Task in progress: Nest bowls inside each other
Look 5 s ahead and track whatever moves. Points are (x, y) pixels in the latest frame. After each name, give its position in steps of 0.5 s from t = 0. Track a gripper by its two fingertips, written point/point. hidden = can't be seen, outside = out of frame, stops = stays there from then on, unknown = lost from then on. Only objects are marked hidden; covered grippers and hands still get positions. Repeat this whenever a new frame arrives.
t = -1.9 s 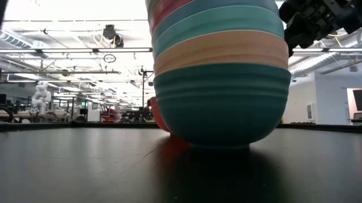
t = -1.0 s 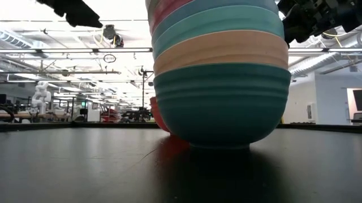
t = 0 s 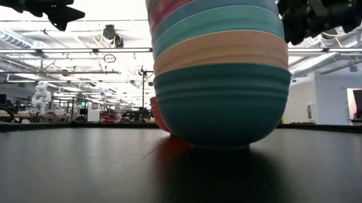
right gripper: (257, 39)/(255, 27) (255, 61)/(249, 50) (235, 65)/(225, 59) (225, 82)/(210, 78) (220, 90)/(206, 86) (217, 95)/(204, 92) (214, 101)/(202, 98) (212, 101)/(204, 99) stops

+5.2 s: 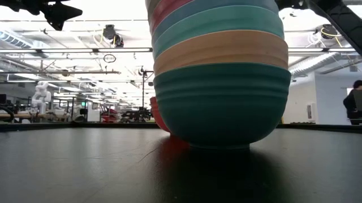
right gripper: (212, 99)/(207, 96) (212, 99)/(207, 96) (212, 99)/(207, 96) (212, 100)/(207, 98) (212, 106)/(207, 104) (212, 106)/(207, 104) (218, 80)/(214, 77) (227, 42)/(223, 39) outside outside outside

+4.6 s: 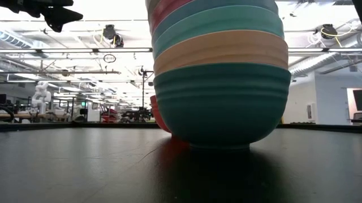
left gripper: (83, 16)/(74, 2) (83, 16)/(73, 2) (83, 16)/(73, 2) (83, 16)/(73, 2) (83, 16)/(72, 2) (83, 16)/(72, 2) (84, 16)/(74, 2) (90, 17)/(81, 4) (97, 17)/(88, 5) (106, 23)/(98, 13) (120, 48)/(113, 39)
right gripper: outside outside outside outside outside outside outside outside outside (272, 27)/(264, 38) (277, 16)/(267, 31)

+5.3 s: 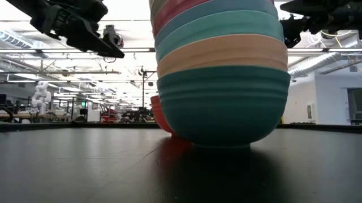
red bowl: (184, 114) (184, 114) (184, 114) (183, 114) (182, 114) (178, 112) (175, 113) (181, 109) (182, 91) (159, 61) (141, 34)
left gripper: (124, 56)/(116, 43) (132, 69)/(139, 51) (125, 73)/(147, 77) (139, 93)/(156, 93) (143, 104)/(160, 102) (142, 116)/(160, 111) (143, 120)/(159, 112) (157, 115)/(162, 111) (159, 101)/(163, 97) (139, 67)/(144, 62) (121, 39)/(126, 34)
right gripper: (280, 7)/(270, 26) (281, 6)/(270, 26) (283, 6)/(272, 26) (288, 4)/(274, 25) (291, 2)/(275, 24) (291, 3)/(276, 25) (291, 7)/(277, 28) (292, 8)/(278, 29) (294, 11)/(280, 32) (298, 6)/(281, 30) (300, 3)/(282, 29)

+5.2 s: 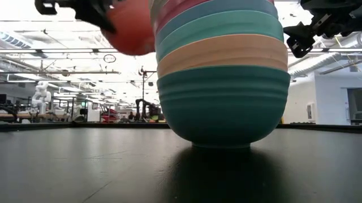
red bowl: (137, 25) (143, 1) hidden hidden hidden hidden hidden hidden hidden hidden hidden
stack of multicolored bowls: (220, 68) (220, 68) (220, 68) (220, 68) (220, 68) (221, 68) (227, 68) (233, 68) (238, 68) stops
right gripper: (300, 3)/(282, 29) (300, 3)/(282, 29) (301, 3)/(282, 28) (301, 8)/(282, 33) (302, 21)/(281, 41) (300, 4)/(278, 25) (304, 3)/(282, 24) (308, 1)/(286, 23) (310, 0)/(288, 23) (308, 0)/(288, 23) (304, 1)/(286, 18)

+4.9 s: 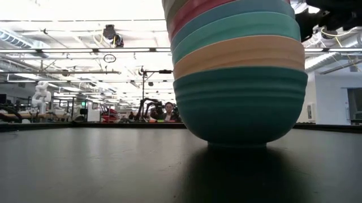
left gripper: outside outside outside outside outside outside (80, 49)/(93, 51) (82, 64)/(93, 65) (83, 69)/(94, 69) (90, 82)/(98, 82) (89, 75)/(99, 77)
right gripper: (304, 0)/(286, 18) (305, 6)/(288, 20) (305, 11)/(290, 24) (305, 17)/(291, 29) (304, 21)/(292, 33) (304, 26)/(293, 38) (301, 31)/(293, 43) (296, 37)/(291, 46) (294, 41)/(290, 48) (292, 61)/(288, 65) (292, 53)/(288, 59)

